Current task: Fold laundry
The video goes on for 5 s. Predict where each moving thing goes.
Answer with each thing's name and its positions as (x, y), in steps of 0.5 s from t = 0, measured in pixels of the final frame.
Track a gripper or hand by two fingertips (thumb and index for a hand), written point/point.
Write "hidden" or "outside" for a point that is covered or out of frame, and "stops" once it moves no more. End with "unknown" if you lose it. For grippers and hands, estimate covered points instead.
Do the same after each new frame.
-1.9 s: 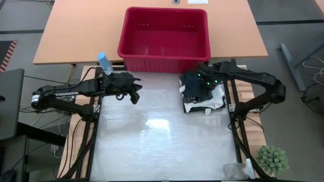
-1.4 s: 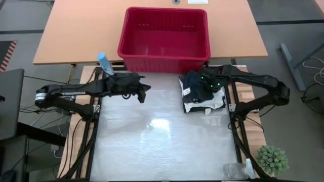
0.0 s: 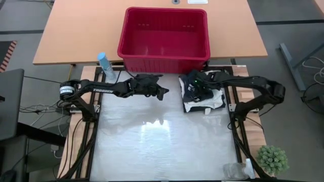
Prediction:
folded navy garment: (196, 86) (196, 86) (196, 86) (196, 86) (196, 86) (187, 90) (176, 96) (164, 102) (161, 103) stops
stack of folded clothes: (202, 93) (202, 93) (202, 93) (202, 93) (202, 93) (193, 96) (181, 101) (169, 106) stops
robot's left gripper: (169, 90)/(169, 90) (168, 89)/(168, 90) (168, 89)/(171, 90) (173, 93)/(175, 92) (172, 94)/(174, 93) (170, 95)/(170, 95) (160, 77)/(160, 77) (148, 71)/(148, 71) (130, 84)/(131, 84) (126, 100)/(131, 97) (137, 114)/(141, 111)
robot's right gripper: (201, 90)/(201, 90) (200, 85)/(202, 84) (210, 85)/(213, 85) (221, 84)/(222, 85) (219, 84)/(220, 84) (206, 92)/(206, 92) (189, 100)/(190, 100) (189, 89)/(190, 89) (184, 94)/(189, 90) (183, 99)/(190, 95) (179, 99)/(185, 95)

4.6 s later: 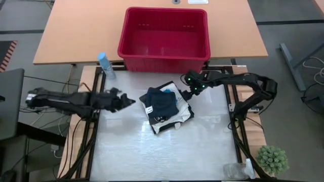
folded navy garment: (161, 103) (161, 103) (162, 103) (162, 101) (164, 99) (165, 99) (164, 97) (164, 94) (165, 87) (164, 70) (160, 49)
stack of folded clothes: (167, 107) (167, 107) (167, 107) (167, 106) (169, 105) (169, 105) (169, 104) (169, 102) (170, 95) (170, 81) (166, 60)
robot's left gripper: (131, 103)/(135, 100) (138, 116)/(142, 113) (146, 117)/(150, 115) (149, 112)/(153, 110) (152, 108)/(157, 106) (152, 109)/(157, 107) (158, 108)/(159, 108) (158, 104)/(159, 104) (158, 99)/(160, 98) (157, 83)/(159, 82) (153, 60)/(154, 58)
robot's right gripper: (184, 98)/(190, 94) (178, 99)/(184, 95) (178, 98)/(184, 95) (178, 98)/(184, 95) (178, 100)/(185, 98) (174, 104)/(179, 103) (174, 104)/(176, 104) (172, 97)/(175, 96) (170, 91)/(173, 90) (168, 78)/(171, 77) (164, 56)/(166, 55)

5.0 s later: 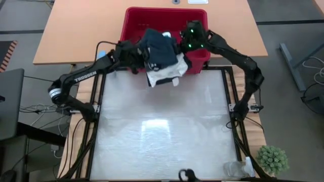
folded navy garment: (160, 49) (159, 30) (158, 18) (160, 31) (162, 39) (163, 40) (164, 37) stops
stack of folded clothes: (166, 60) (162, 41) (160, 27) (161, 38) (163, 44) stops
hand on the left: outside outside (142, 138)/(132, 140) (148, 138)/(139, 140) (152, 150)/(143, 152) (151, 143)/(143, 147) (149, 134)/(140, 140) (146, 126)/(137, 134) (143, 118)/(137, 128) (136, 117)/(129, 131) outside
hand on the right: outside outside (178, 146)/(187, 145) (175, 141)/(184, 140) (180, 144)/(189, 143) (183, 141)/(195, 140) (190, 136)/(204, 135) (196, 134)/(209, 133) (200, 135)/(213, 134) (226, 154)/(237, 150) outside
robot's left gripper: (153, 60)/(154, 58) (150, 37)/(150, 35) (153, 25)/(154, 23) (154, 41)/(155, 39) (155, 56)/(156, 54) (154, 56)/(158, 53) (150, 46)/(154, 41) (147, 43)/(151, 37) (144, 30)/(146, 23) (148, 0)/outside outside
robot's right gripper: (164, 56)/(166, 55) (160, 33)/(161, 33) (164, 24)/(166, 25) (164, 39)/(165, 40) (167, 48)/(169, 48) (171, 48)/(176, 49) (177, 34)/(183, 36) (181, 24)/(186, 26) (181, 24)/(187, 25) (186, 11)/(191, 10) outside

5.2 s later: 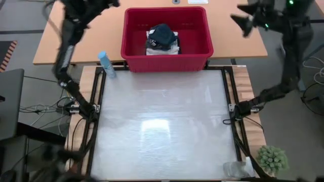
robot's left gripper: outside (99, 18)/(105, 21) (112, 48)/(115, 51) (107, 60)/(109, 62) (111, 59)/(114, 61) (121, 64)/(123, 64) (121, 67)/(123, 70) (118, 69)/(118, 74) (121, 81)/(121, 86) (122, 85)/(124, 88) (126, 96)/(127, 101)
robot's right gripper: (226, 14)/(232, 5) (217, 64)/(208, 58) (228, 101)/(215, 94) (216, 110)/(204, 102) (221, 144)/(214, 144) (229, 157)/(237, 155) (219, 133)/(206, 120) (224, 106)/(217, 93) (221, 109)/(215, 97) (211, 108)/(208, 97) (204, 105)/(203, 95)

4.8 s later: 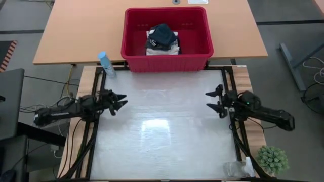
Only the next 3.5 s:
robot's left gripper: (127, 95)/(127, 100) (127, 100)/(128, 106) (128, 108)/(127, 116) stops

